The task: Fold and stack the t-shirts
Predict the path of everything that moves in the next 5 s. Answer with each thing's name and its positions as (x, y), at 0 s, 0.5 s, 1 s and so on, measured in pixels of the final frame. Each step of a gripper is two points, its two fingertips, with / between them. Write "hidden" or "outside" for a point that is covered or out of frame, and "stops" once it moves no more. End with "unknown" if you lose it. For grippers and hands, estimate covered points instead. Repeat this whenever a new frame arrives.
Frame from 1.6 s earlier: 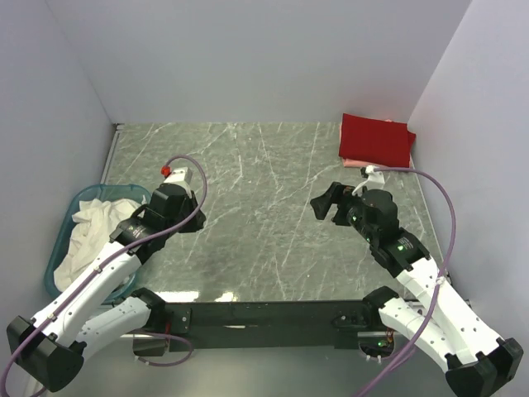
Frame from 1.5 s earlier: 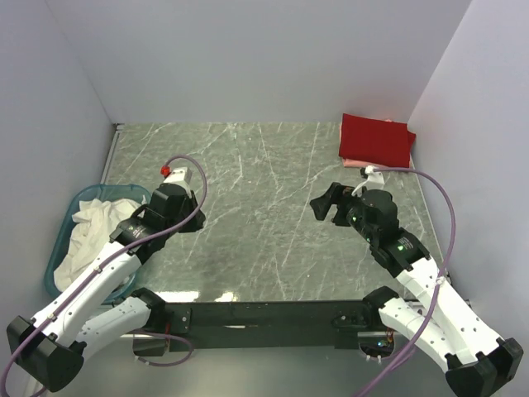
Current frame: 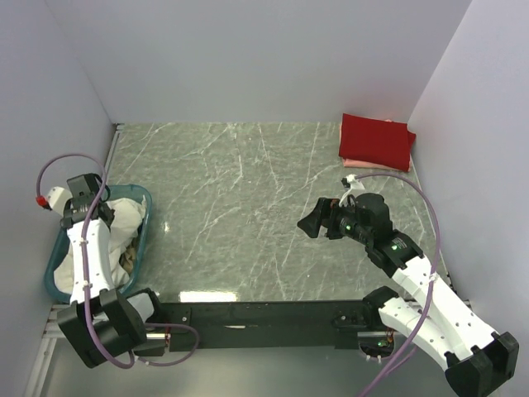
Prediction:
cream white t-shirt: (98, 242) (126, 194) (153, 146) (212, 185) (257, 208) (262, 208) (262, 208) (262, 208) (263, 208) (264, 208) (247, 201)
robot's left gripper: (100, 229)/(102, 225) (99, 187)/(99, 187) (114, 110)/(114, 110) (206, 141)/(206, 141) (260, 184)/(271, 181) (220, 208)/(232, 203) (220, 241)/(230, 237) (228, 239)/(237, 235) (231, 237)/(231, 237) (226, 226)/(226, 226) (187, 180)/(187, 180)
robot's right gripper: (299, 222)/(319, 221) (298, 224)/(318, 222) (297, 224)/(317, 222) (297, 222)/(316, 221) (298, 227)/(317, 228) (296, 234)/(311, 237) (287, 241)/(301, 244) (287, 242)/(299, 246) (280, 236)/(291, 240) (286, 237)/(286, 237) (323, 187)/(323, 187)

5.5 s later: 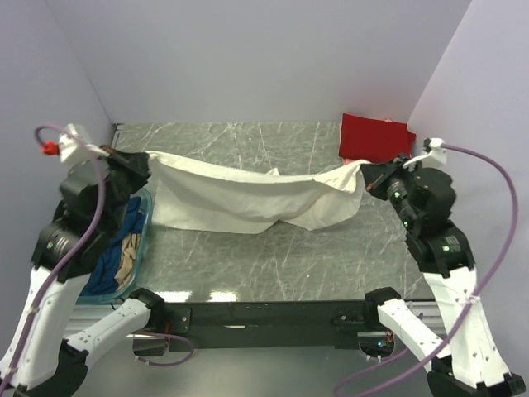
cream white t-shirt: (250, 196) (252, 199) (259, 193) (253, 111) (246, 112) (251, 169) (250, 184) (251, 185) (251, 185) (255, 186) (256, 192)
robot's left gripper: (145, 153)/(145, 153) (91, 141)/(91, 141) (123, 110)/(123, 110) (140, 43)/(140, 43) (130, 99)/(130, 99) (164, 218)/(164, 218) (159, 226)/(159, 226) (161, 227)/(161, 227) (161, 227)/(161, 227) (158, 230)/(158, 230) (154, 231)/(154, 231)
robot's right gripper: (365, 164)/(365, 164) (422, 143)/(422, 143) (382, 102)/(382, 102) (371, 28)/(371, 28) (372, 96)/(372, 96) (333, 228)/(333, 228) (329, 226)/(336, 232) (339, 207)/(346, 214) (338, 211)/(338, 211) (354, 209)/(354, 209) (350, 207)/(362, 215)

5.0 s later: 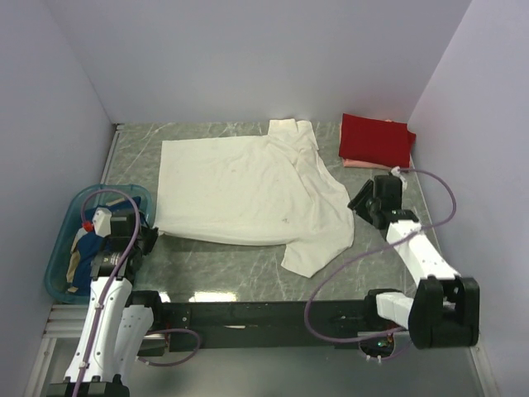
robot's right gripper: (351, 203)/(362, 212) (344, 186)/(354, 193) (344, 190)/(344, 190) (363, 198)/(363, 198) (369, 199)/(373, 203) (336, 211)/(345, 216) (323, 255)/(331, 259) (315, 277)/(324, 283) (320, 273)/(321, 274) (329, 254)/(329, 254) (325, 241)/(325, 241)

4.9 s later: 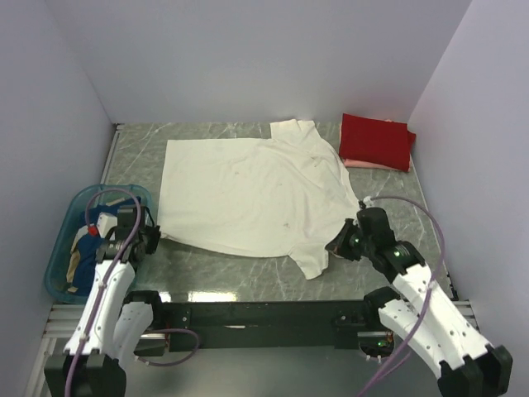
cream white t-shirt: (261, 195) (260, 188) (260, 183) stops
robot's left gripper: (157, 235)/(157, 235) (162, 220)/(162, 219) (162, 208)/(162, 208) (162, 204)/(162, 204) (161, 201)/(161, 201) (162, 200)/(162, 199) (159, 195)/(166, 181) (175, 200)/(183, 187) (177, 217)/(186, 204) (176, 225)/(184, 213) (175, 223)/(182, 211)
robot's right gripper: (326, 247)/(326, 247) (318, 211)/(318, 211) (320, 195)/(320, 195) (326, 189)/(326, 189) (325, 186)/(325, 186) (327, 187)/(327, 187) (327, 186)/(337, 191) (328, 209)/(338, 214) (339, 210)/(347, 216) (319, 211)/(328, 216) (314, 207)/(321, 212)

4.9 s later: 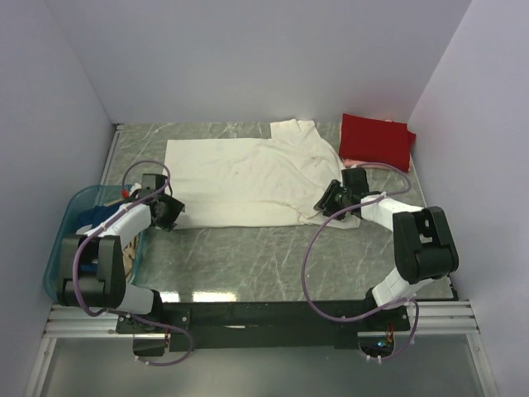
robot's right gripper: (315, 207)/(323, 212) (315, 207)/(316, 208) (302, 179)/(302, 179) (289, 179)/(294, 182) (292, 167)/(302, 172) (298, 203)/(305, 205) (297, 194)/(303, 196) (302, 177)/(309, 179) (310, 158)/(319, 161) (313, 188)/(318, 190) (287, 180)/(293, 181)

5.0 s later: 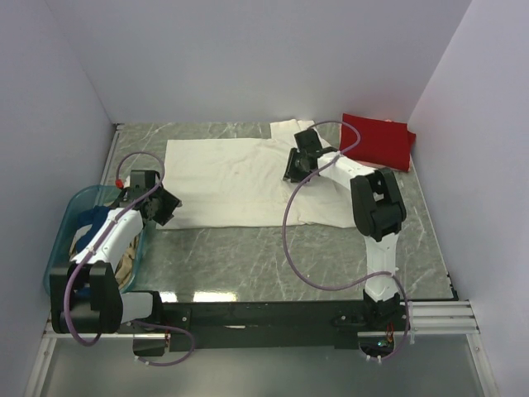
robot's left gripper: (172, 215)/(180, 205) (173, 217)/(180, 206) (166, 235)/(172, 223) (162, 233)/(167, 221) (162, 232)/(167, 222) (161, 239)/(166, 230) (159, 232)/(165, 221) (161, 230)/(168, 217) (163, 235)/(170, 223) (166, 227)/(166, 227) (163, 226)/(163, 226)
robot's right gripper: (285, 179)/(291, 181) (315, 183)/(325, 188) (338, 224)/(348, 234) (349, 219)/(357, 229) (348, 219)/(352, 225) (349, 217)/(351, 220) (348, 218)/(350, 220) (348, 217)/(350, 219) (348, 218)/(349, 219) (349, 219)/(349, 219) (362, 220)/(362, 220)

